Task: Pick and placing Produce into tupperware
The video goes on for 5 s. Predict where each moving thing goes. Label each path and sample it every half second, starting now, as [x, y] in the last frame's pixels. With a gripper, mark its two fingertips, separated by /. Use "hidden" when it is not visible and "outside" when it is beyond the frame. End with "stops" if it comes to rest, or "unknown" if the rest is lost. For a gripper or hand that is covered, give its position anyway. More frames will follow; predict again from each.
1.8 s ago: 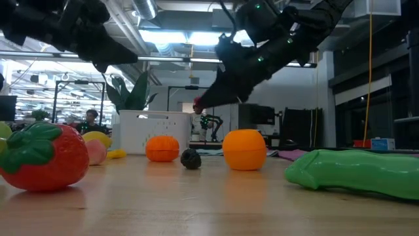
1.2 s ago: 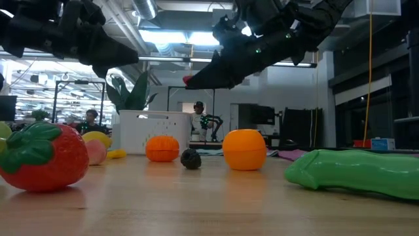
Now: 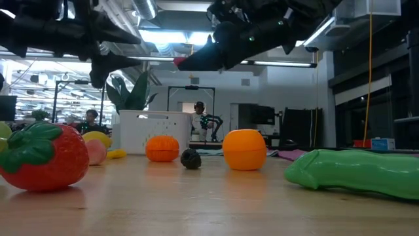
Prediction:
robot's left gripper: [141, 63]/[141, 45] [157, 63]/[157, 45] [176, 64]/[176, 46] [178, 66]/[178, 49] [186, 67]/[187, 50] [188, 68]/[189, 54] [188, 67]/[188, 56] [188, 65]/[188, 58] [188, 65]/[188, 57] [188, 63]/[188, 56] [183, 59]/[182, 53]
robot's right gripper: [179, 67]/[180, 68] [177, 62]/[177, 63] [176, 62]/[176, 62] [177, 63]/[177, 64] [176, 63]/[177, 63] [178, 66]/[178, 66] [177, 65]/[178, 66] [177, 65]/[178, 65] [177, 65]/[179, 65] [177, 67]/[181, 67] [190, 76]/[194, 77]

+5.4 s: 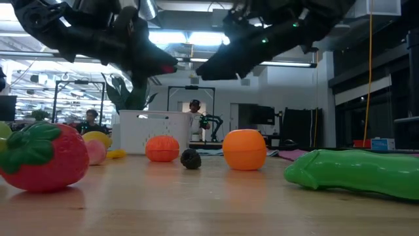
small red berry: [168, 68] [163, 81] [162, 87] [162, 95] [162, 102] hidden hidden hidden hidden hidden hidden
robot's left gripper: [176, 69]/[176, 64] [170, 82]/[172, 79] [167, 93]/[169, 91] [169, 102]/[171, 101] [164, 108]/[165, 107] [162, 127]/[163, 127] [162, 129]/[164, 129] [165, 107]/[168, 106] [152, 72]/[153, 69] [133, 44]/[129, 40] [121, 32]/[118, 27]
robot's right gripper: [197, 73]/[203, 79] [208, 84]/[216, 90] [209, 88]/[215, 94] [212, 95]/[218, 101] [214, 99]/[220, 104] [214, 99]/[220, 104] [215, 99]/[220, 105] [215, 100]/[220, 105] [226, 85]/[229, 91] [260, 84]/[253, 95] [281, 79]/[268, 95]

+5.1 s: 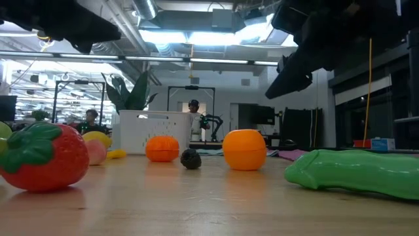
robot's left gripper: [120, 36]/[117, 31] [119, 40]/[117, 37] [108, 4]/[107, 3] [80, 34]/[79, 33] [66, 48]/[62, 45] [87, 53]/[64, 37] [89, 50]/[59, 31] [95, 109]/[72, 106] [93, 149]/[69, 155] [104, 157]/[86, 165] [102, 158]/[90, 163]
robot's right gripper: [283, 79]/[269, 96] [272, 99]/[260, 112] [264, 91]/[252, 104] [259, 95]/[248, 105] [251, 94]/[243, 103] [250, 91]/[242, 101] [250, 91]/[242, 101] [247, 87]/[239, 98] stops

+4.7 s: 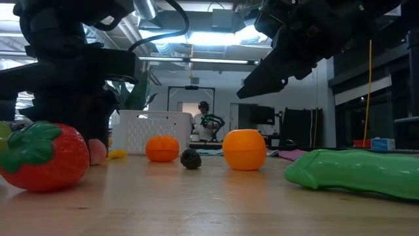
pink toy peach: [93, 152] [92, 152] [100, 116] [107, 85] [110, 71] [113, 57] [125, 66] [136, 75] [146, 83] [149, 89] [155, 98]
robot's left gripper: [105, 157]/[87, 165] [100, 159]/[92, 162] [102, 155]/[94, 158] [115, 78]/[110, 75] [113, 60]/[107, 54] [122, 63]/[119, 59] [134, 72]/[134, 69] [146, 80]/[147, 78] [154, 89]/[155, 87] [154, 92]/[154, 90] [162, 105]/[162, 104]
robot's right gripper: [246, 86]/[239, 97] [246, 86]/[239, 97] [246, 86]/[239, 97] [246, 86]/[239, 97] [245, 84]/[238, 96] [234, 73]/[229, 84] [223, 82]/[232, 89] stops

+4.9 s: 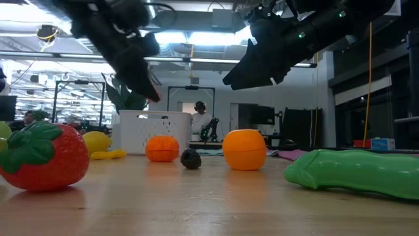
robot's left gripper: [159, 102]/[159, 101] [166, 112]/[166, 112] [165, 124]/[165, 124] [166, 125]/[165, 125] [167, 124]/[167, 124] [168, 110]/[168, 109] [138, 77]/[131, 69] [118, 71]/[107, 60] [115, 83]/[106, 73] [103, 107]/[104, 103] [105, 107]/[105, 103]

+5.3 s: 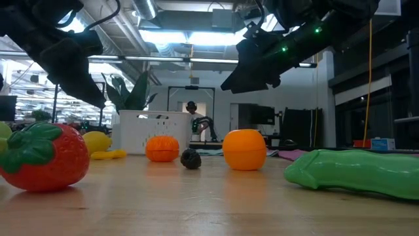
yellow toy lemon: [96, 143] [96, 143] [96, 143] [96, 143] [96, 143] [96, 143] [96, 143] [96, 143] [97, 142] [100, 126] [112, 81]
robot's left gripper: [105, 107]/[105, 102] [114, 87]/[114, 78] [89, 109]/[95, 108] [85, 120]/[92, 123] [92, 121]/[100, 120] [91, 132]/[97, 136] [92, 146]/[99, 152] [92, 151]/[97, 158] [93, 152]/[97, 157] [102, 135]/[104, 138] [119, 83]/[121, 80]

